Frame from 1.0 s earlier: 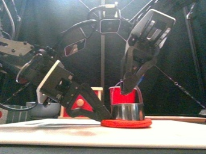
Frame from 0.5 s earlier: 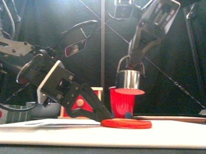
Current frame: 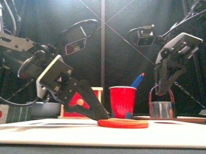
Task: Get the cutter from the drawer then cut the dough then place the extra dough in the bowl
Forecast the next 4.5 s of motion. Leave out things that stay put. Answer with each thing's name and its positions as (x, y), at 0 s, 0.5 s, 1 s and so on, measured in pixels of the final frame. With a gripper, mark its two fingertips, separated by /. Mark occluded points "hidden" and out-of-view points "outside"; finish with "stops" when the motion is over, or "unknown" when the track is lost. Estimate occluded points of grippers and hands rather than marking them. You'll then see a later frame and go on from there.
metal cutter with handle: (162, 104) (164, 108) (165, 109) (165, 109) (165, 109) (165, 108) (165, 108) stops
red dough ring: (123, 123) (123, 123) (123, 123) (123, 123) (123, 123) (115, 112) (95, 69) hidden hidden hidden
robot's left gripper: (93, 107)/(98, 107) (99, 93)/(105, 89) (106, 106)/(113, 105) (105, 113)/(107, 112) (105, 113)/(106, 112) (104, 99)/(105, 96) (85, 59)/(86, 53) (57, 57)/(60, 52) (38, 81)/(43, 78) (51, 68)/(56, 62)
robot's right gripper: (158, 85)/(156, 87) (164, 86)/(156, 91) (167, 85)/(158, 90) (170, 84)/(160, 90) (170, 84)/(160, 90) (169, 82)/(159, 88) (168, 82)/(158, 88) (169, 82)/(159, 88) (169, 83)/(159, 89) (161, 73)/(152, 81)

